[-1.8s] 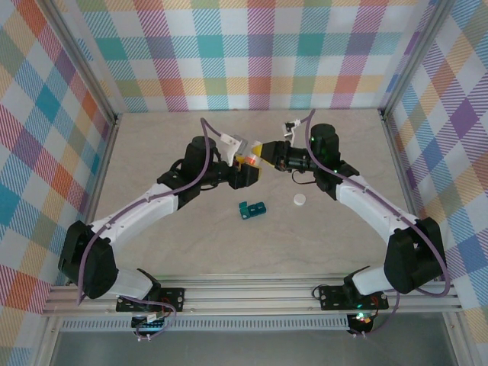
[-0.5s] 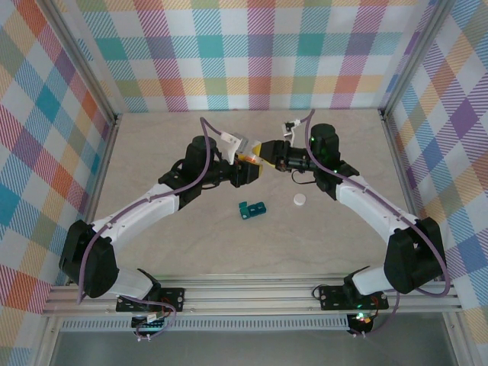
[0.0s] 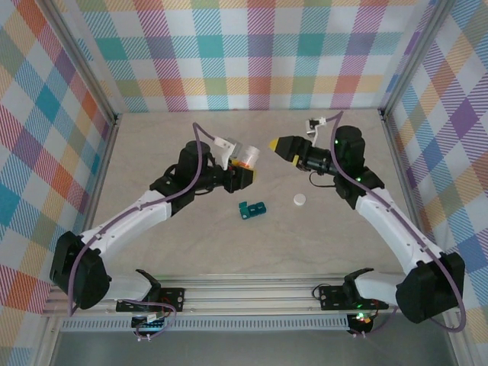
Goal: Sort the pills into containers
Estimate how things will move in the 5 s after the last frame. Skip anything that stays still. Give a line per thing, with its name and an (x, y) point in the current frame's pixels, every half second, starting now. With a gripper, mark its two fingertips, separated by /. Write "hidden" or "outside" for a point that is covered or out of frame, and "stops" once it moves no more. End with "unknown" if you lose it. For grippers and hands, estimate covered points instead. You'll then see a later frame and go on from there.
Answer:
white pill bottle with orange label: (247, 160) (233, 183) (233, 199) (235, 209) (236, 214) stops
robot's left gripper: (248, 168)/(255, 172) (234, 191)/(242, 195) (232, 208)/(240, 211) (235, 218)/(243, 221) (234, 225)/(242, 227) (234, 225)/(242, 228) (233, 225)/(242, 228) (231, 226)/(240, 229) stops
robot's right gripper: (270, 145)/(279, 151) (267, 171)/(280, 176) (260, 189)/(274, 190) (258, 195)/(273, 194) (258, 200)/(272, 198) (257, 201)/(272, 199) (257, 205)/(272, 203) stops

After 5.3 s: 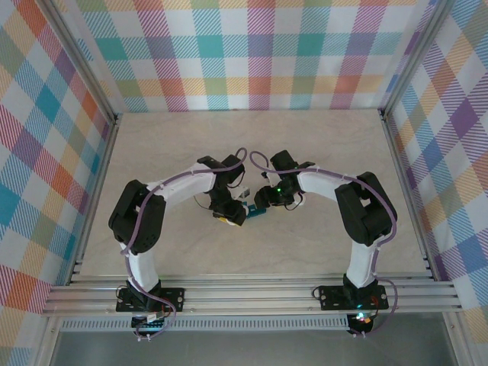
white pill bottle with orange label: (237, 215) (238, 215) (238, 214) (239, 212) (241, 208) (244, 197) (248, 180) (258, 156) (271, 145) stops
robot's left gripper: (229, 222)/(238, 225) (229, 221)/(238, 224) (230, 222)/(239, 225) (233, 219)/(241, 222) (233, 218)/(242, 222) (239, 207)/(248, 211) (245, 187)/(254, 191) (256, 160)/(264, 166) (269, 147)/(277, 154) (274, 138)/(283, 147) (273, 142)/(281, 151)
robot's right gripper: (258, 206)/(271, 204) (258, 206)/(271, 204) (258, 206)/(271, 204) (258, 206)/(271, 204) (257, 206)/(271, 204) (259, 196)/(274, 197) (276, 183)/(294, 186) (291, 184)/(311, 188) (291, 189)/(312, 191) (291, 194)/(310, 195) (292, 196)/(309, 197)

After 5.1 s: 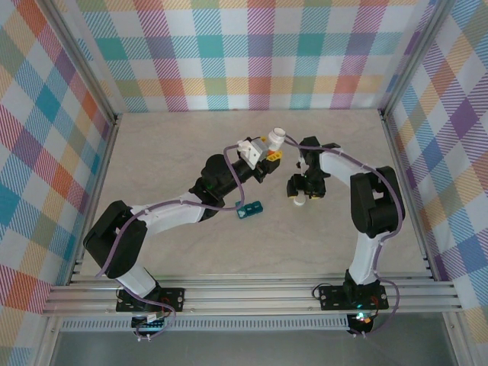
white pill bottle with orange label: (274, 143) (274, 143) (272, 143) (272, 144) (274, 149) (277, 155) (281, 162) (282, 165) (281, 168) (281, 171) (281, 175)
white bottle cap: (300, 200) (300, 200) (300, 200) (295, 176) (303, 150) (303, 148) (301, 151) (297, 155) (292, 159) (291, 163) (291, 166)
robot's left gripper: (273, 142)/(281, 151) (272, 143)/(281, 152) (271, 143)/(280, 152) (271, 142)/(280, 152) (272, 147)/(280, 156) (276, 157)/(284, 166) (281, 164)/(287, 173) (282, 164)/(289, 174) (282, 166)/(288, 176) (283, 171)/(288, 182) (284, 175)/(288, 186)
robot's right gripper: (292, 197)/(309, 197) (291, 200)/(306, 199) (294, 201)/(304, 200) (291, 182)/(300, 182) (301, 145)/(311, 147) (303, 136)/(313, 138) (295, 147)/(304, 149) (290, 153)/(300, 156) (287, 157)/(296, 160) (287, 164)/(295, 167) (288, 168)/(296, 170)

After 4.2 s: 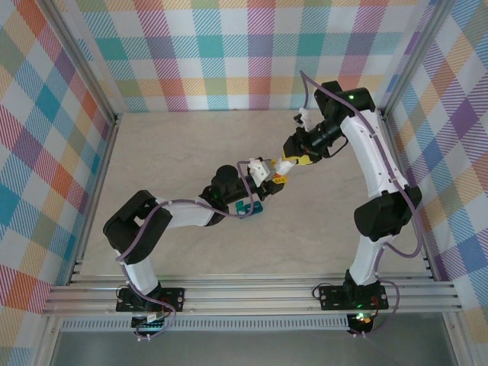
white pill bottle with orange label: (281, 169) (281, 173) (281, 176) (281, 180) (288, 176) (287, 172) (282, 160) (278, 153) stops
white bottle cap: (291, 161) (291, 164) (291, 168) (291, 171) (298, 168) (295, 164) (287, 151) (281, 143) stops
robot's left gripper: (282, 167)/(288, 177) (284, 174)/(289, 185) (283, 177)/(287, 188) (282, 179)/(287, 189) (290, 174)/(294, 185) (291, 172)/(296, 183) (279, 157)/(286, 165) stops
robot's right gripper: (286, 159)/(294, 162) (289, 167)/(297, 169) (285, 170)/(293, 172) (283, 171)/(294, 175) (276, 165)/(292, 170) (284, 134)/(301, 144) (296, 141)/(311, 150) (293, 135)/(306, 142) (283, 132)/(297, 139) (278, 135)/(292, 141) (274, 138)/(289, 144)

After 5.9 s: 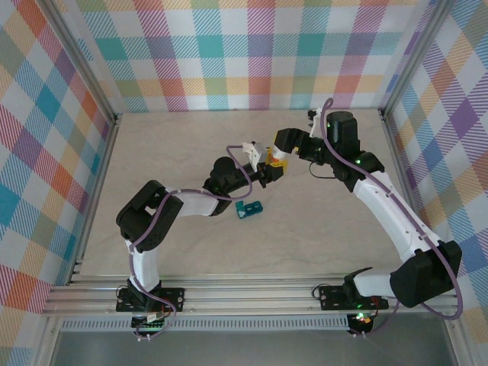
robot's right gripper: (274, 138)/(290, 143) (274, 139)/(289, 144) (273, 141)/(289, 145) (279, 140)/(297, 145) (275, 132)/(294, 137) (274, 135)/(291, 140) (272, 135)/(290, 141) (262, 141)/(278, 146) (272, 129)/(289, 134) (277, 127)/(298, 130) (276, 141)/(296, 143)

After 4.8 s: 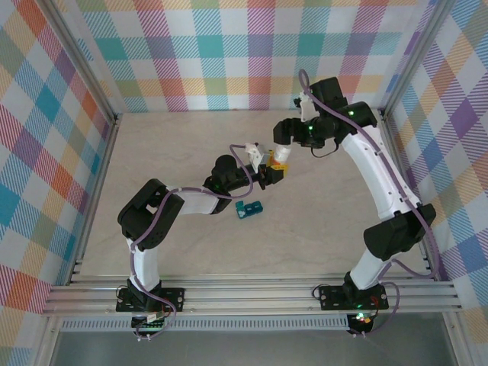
robot's right gripper: (276, 139)/(297, 141) (276, 143)/(292, 144) (277, 145)/(290, 146) (278, 149)/(288, 151) (273, 146)/(290, 154) (279, 132)/(299, 136) (278, 145)/(294, 147) (279, 147)/(292, 149) (281, 150)/(290, 152) (281, 156)/(290, 160) (277, 141)/(299, 147)

